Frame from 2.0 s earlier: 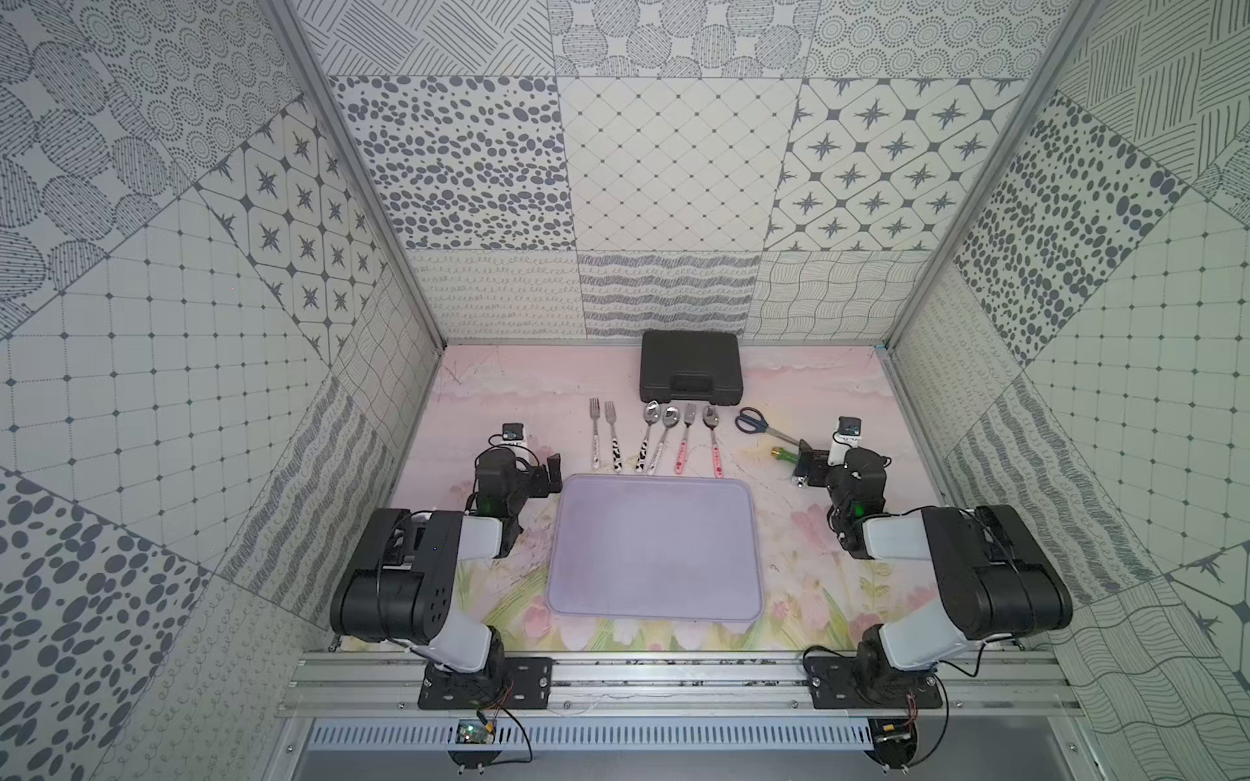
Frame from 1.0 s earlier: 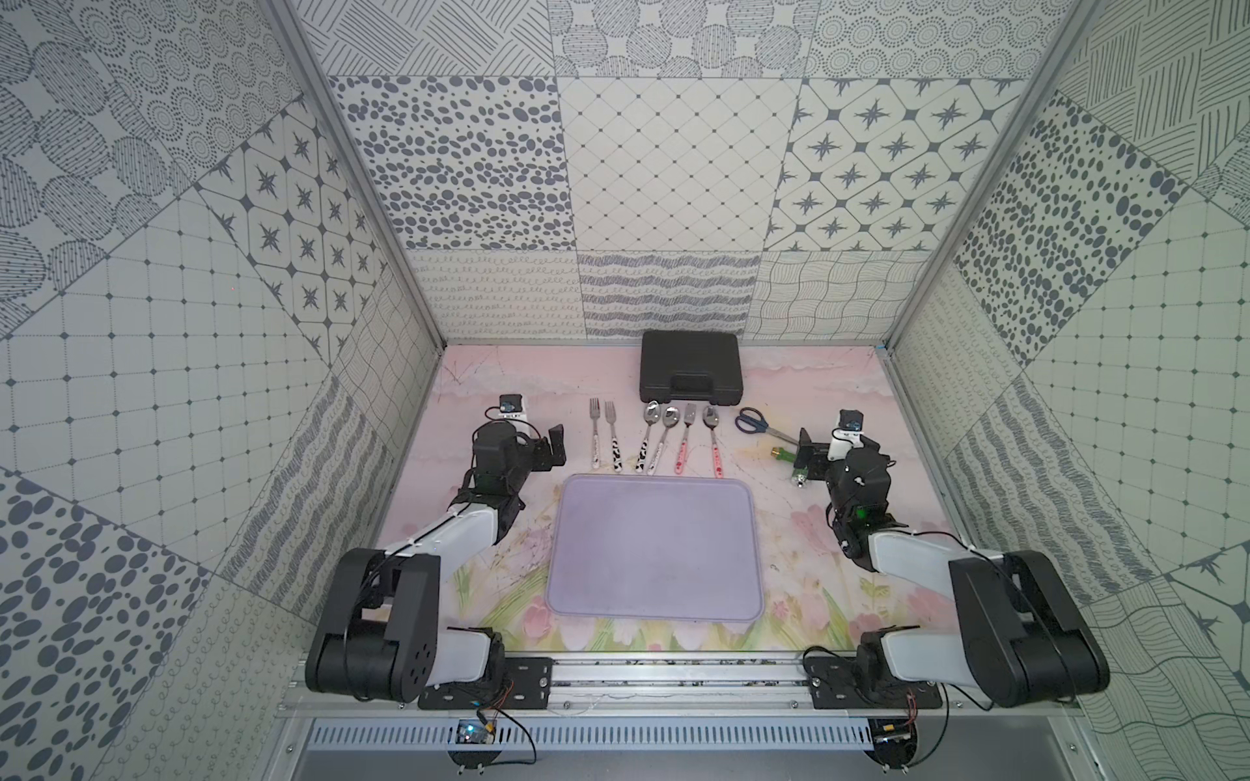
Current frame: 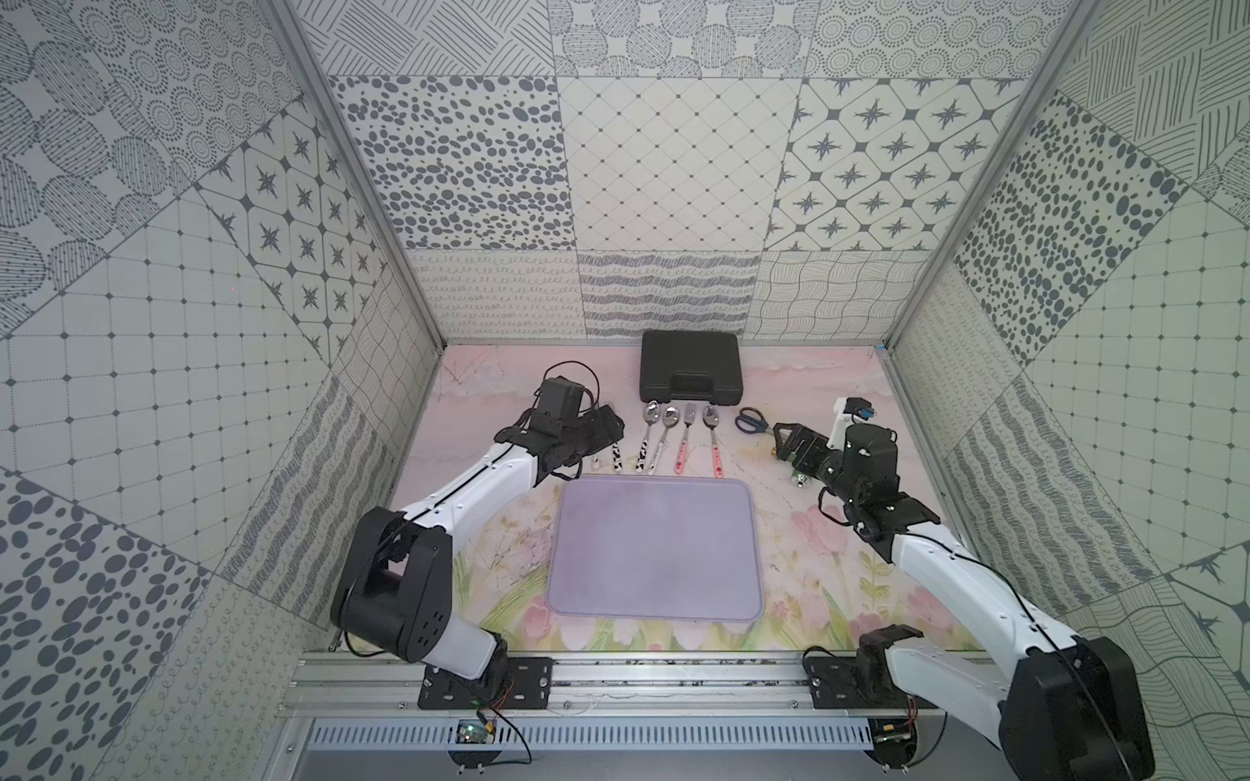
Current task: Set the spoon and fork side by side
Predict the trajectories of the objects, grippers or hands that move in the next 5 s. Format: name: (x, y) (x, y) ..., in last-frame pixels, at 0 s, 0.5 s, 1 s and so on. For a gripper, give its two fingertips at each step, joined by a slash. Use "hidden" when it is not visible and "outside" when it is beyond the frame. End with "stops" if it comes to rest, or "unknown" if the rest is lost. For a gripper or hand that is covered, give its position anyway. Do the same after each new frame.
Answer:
fork with black-and-white spotted handle: (613, 437) (613, 437) (613, 437) (613, 437) (615, 437) (615, 439) (614, 453) (602, 498) (584, 535) (570, 558) (569, 559)
robot's left gripper: (589, 437)/(619, 421) (614, 438)/(640, 428) (612, 442)/(634, 435) (615, 443)/(624, 441) (616, 441)/(621, 441) (617, 441)/(622, 441) (616, 458)/(620, 458) (601, 506)/(606, 507) (583, 542)/(589, 542) (571, 566)/(576, 566) (571, 568)/(576, 568)

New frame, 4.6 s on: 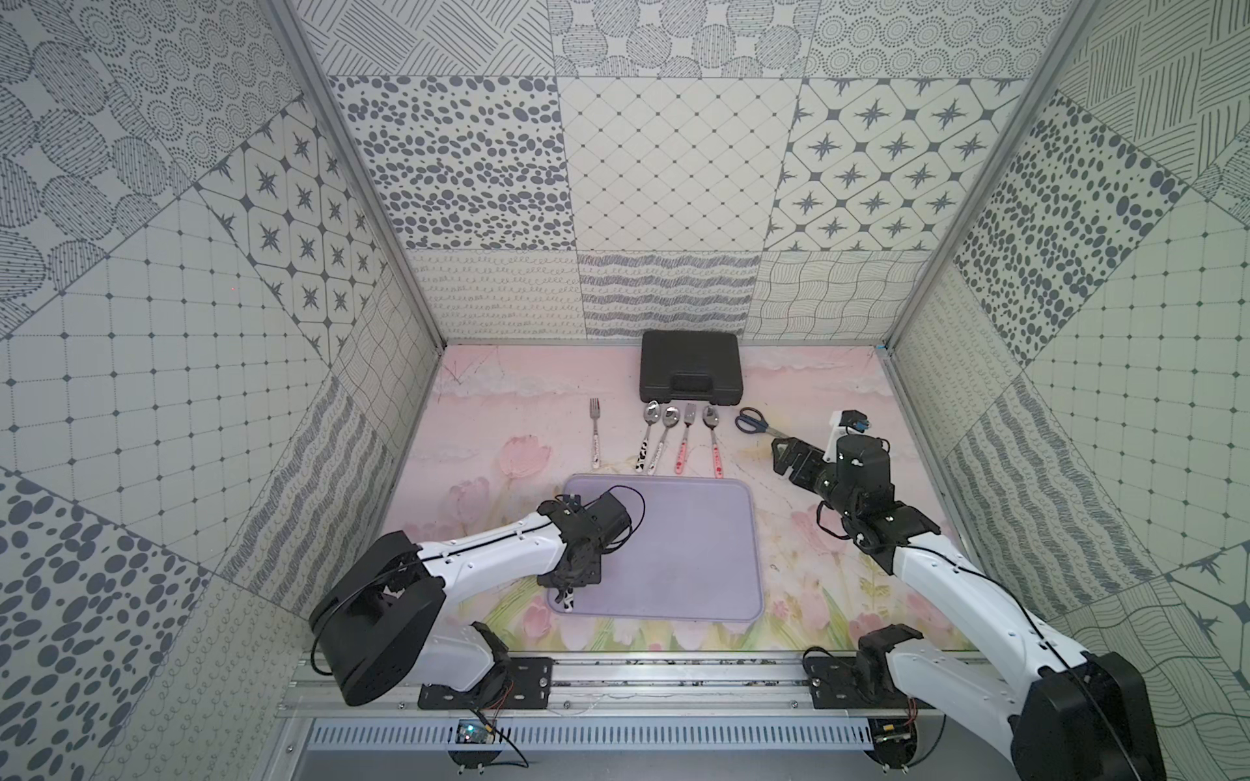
robot's left gripper: (570, 568)/(576, 567) (571, 568)/(576, 568) (572, 568)/(577, 568) (568, 562)/(588, 563) (589, 516)/(610, 517) (621, 456)/(640, 456) (645, 428)/(661, 428) (647, 435)/(662, 436) (646, 437)/(655, 438) (646, 438)/(649, 438) (637, 439)/(640, 439)

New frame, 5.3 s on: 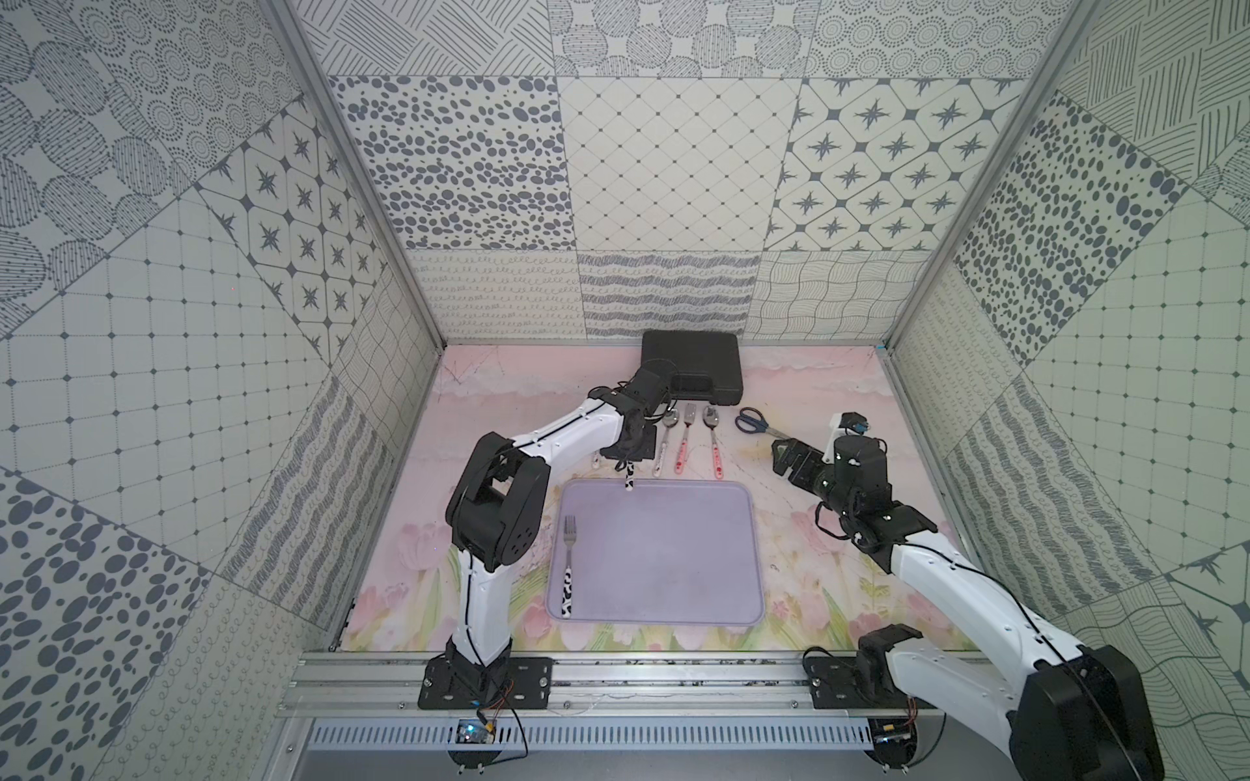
spoon with black-and-white spotted handle: (633, 451) (629, 484) (616, 525) (601, 555) (591, 566) stops
robot's left gripper: (632, 448)/(635, 448) (630, 482)/(633, 482) (617, 523)/(620, 523) (602, 555)/(605, 555) (591, 566)/(594, 566) (590, 568)/(594, 568) (589, 562)/(601, 562) (599, 531)/(614, 531) (599, 493)/(614, 492) (588, 462)/(601, 460) (590, 444)/(602, 443)

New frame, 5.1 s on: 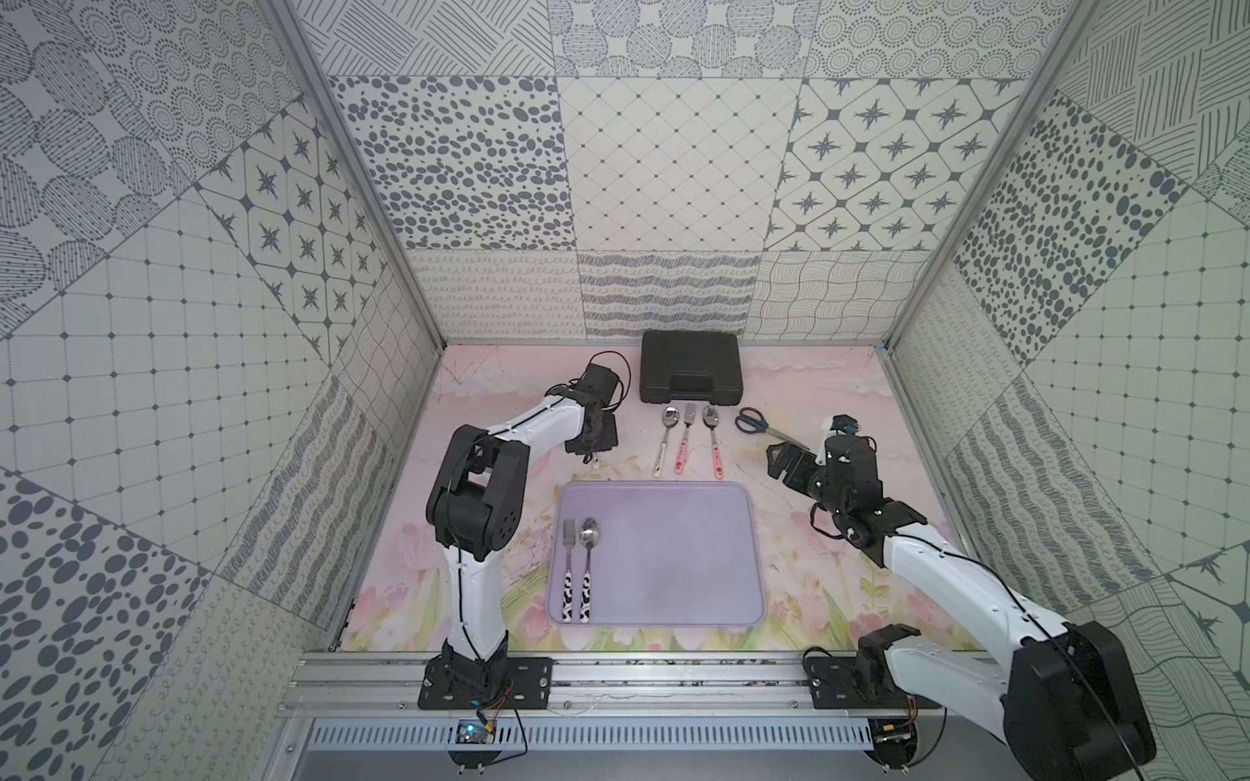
fork with white handle: (596, 433) (596, 433) (597, 433) (598, 432) (609, 443) (623, 484) (627, 531) (627, 558) stops
robot's left gripper: (591, 441)/(602, 439) (596, 433)/(604, 432) (597, 431)/(601, 431) (597, 429)/(601, 429) (608, 438)/(611, 438) (622, 479)/(626, 479) (629, 526)/(634, 527) (630, 556)/(634, 557) (631, 566)/(635, 567) (629, 566)/(636, 566) (631, 558)/(647, 558)

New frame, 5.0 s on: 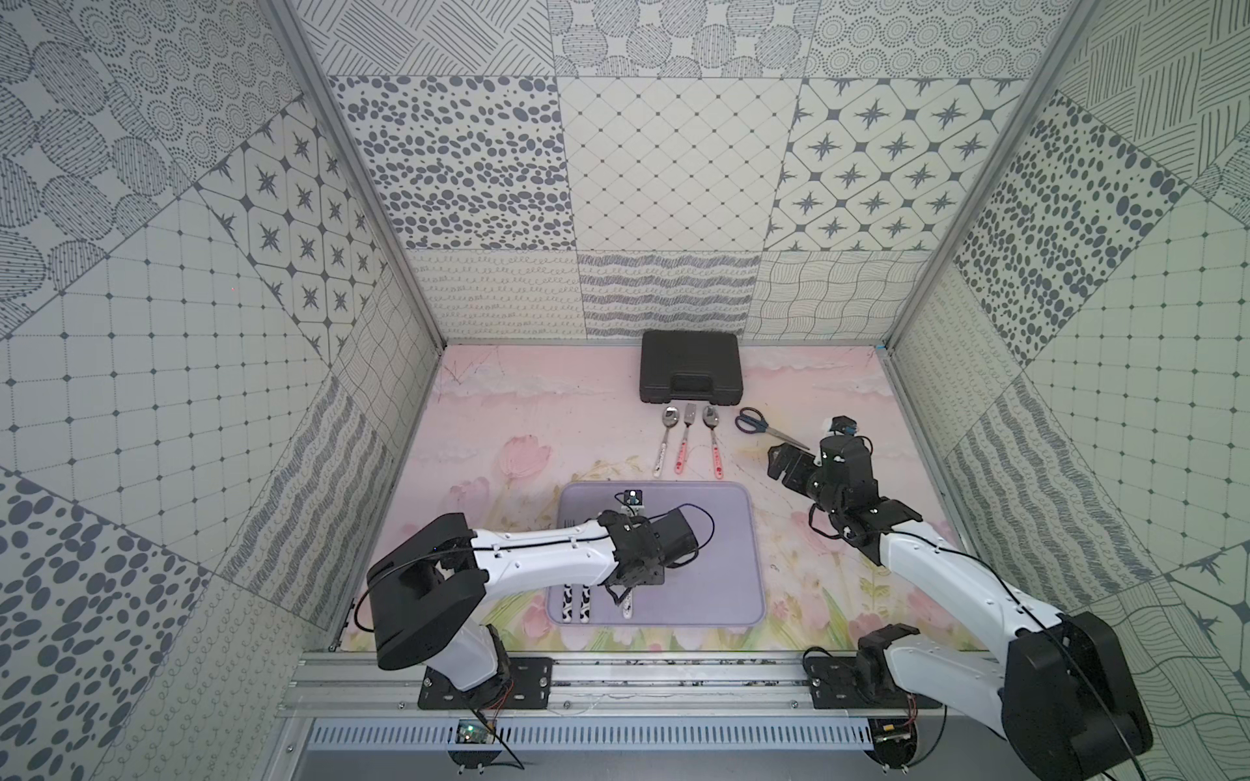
spoon with white handle: (664, 437) (664, 437) (664, 437) (664, 437) (664, 438) (663, 439) (660, 441) (652, 445) (648, 445) (646, 455) (654, 502)
robot's left gripper: (631, 558)/(647, 558) (645, 525)/(662, 526) (652, 477)/(667, 478) (656, 448)/(668, 448) (661, 439)/(672, 440) (662, 439)/(668, 440) (661, 441)/(664, 441) (653, 439)/(656, 440) (645, 436)/(648, 436) (642, 448)/(646, 448) (652, 493)/(656, 494)

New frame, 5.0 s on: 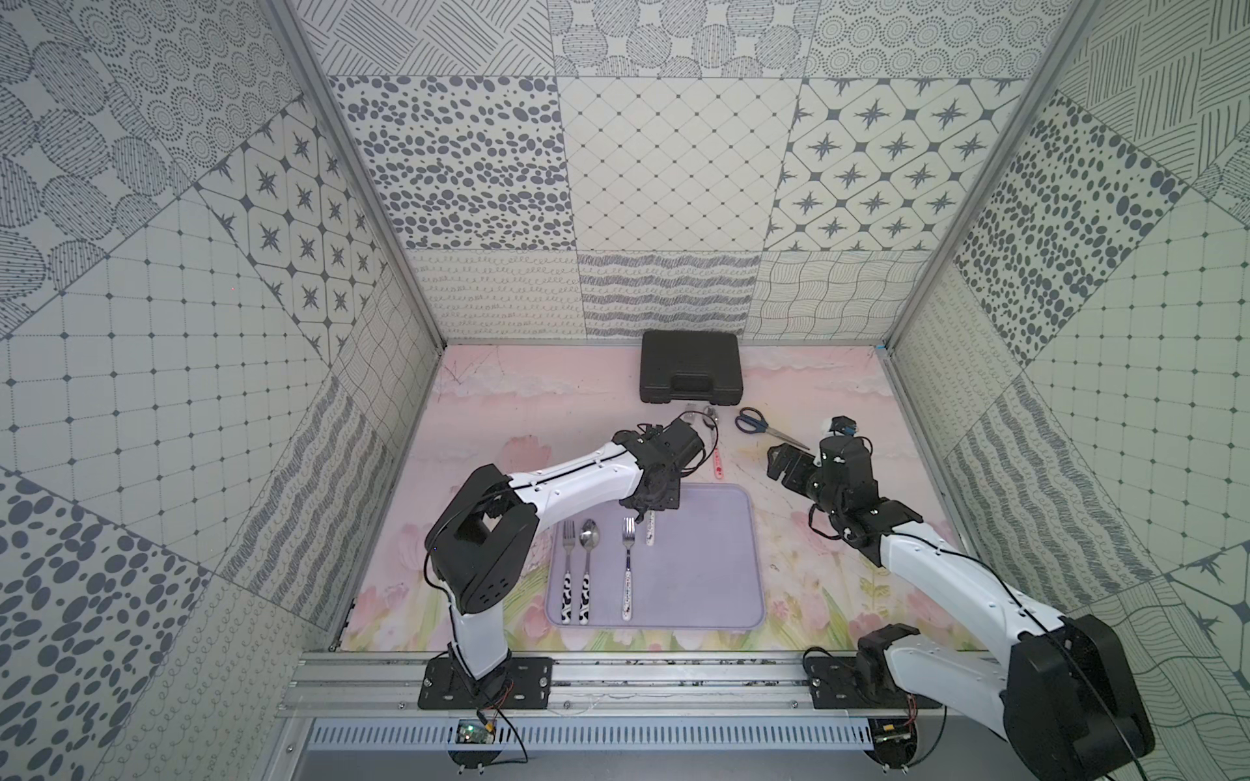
spoon with white handle: (654, 502) (656, 535) (655, 552) (651, 567) stops
robot's left gripper: (652, 493)/(656, 494) (658, 527)/(661, 527) (657, 548)/(661, 548) (652, 565)/(655, 566) (649, 570)/(653, 570) (650, 569)/(653, 569) (649, 566)/(655, 567) (648, 568)/(657, 568) (647, 570)/(651, 570) (644, 567)/(655, 567) (653, 546)/(665, 546)

